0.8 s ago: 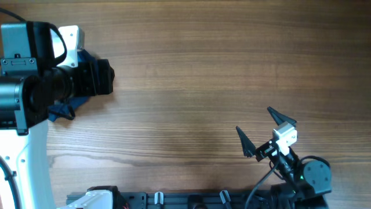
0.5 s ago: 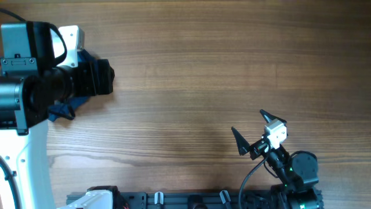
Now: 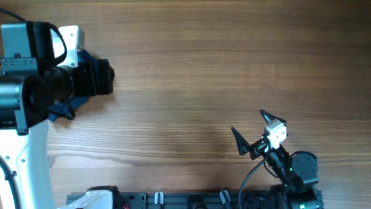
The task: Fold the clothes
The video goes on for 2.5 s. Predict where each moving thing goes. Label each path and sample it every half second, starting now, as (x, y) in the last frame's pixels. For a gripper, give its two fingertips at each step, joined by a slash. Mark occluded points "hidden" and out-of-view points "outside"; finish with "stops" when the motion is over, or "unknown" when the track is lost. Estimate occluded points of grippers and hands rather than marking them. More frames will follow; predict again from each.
robot's left gripper: (75, 75)/(113, 73) (70, 72)/(110, 71) (72, 86)/(113, 89) (92, 107)/(126, 111) (102, 110)/(132, 114) (102, 110)/(132, 114)

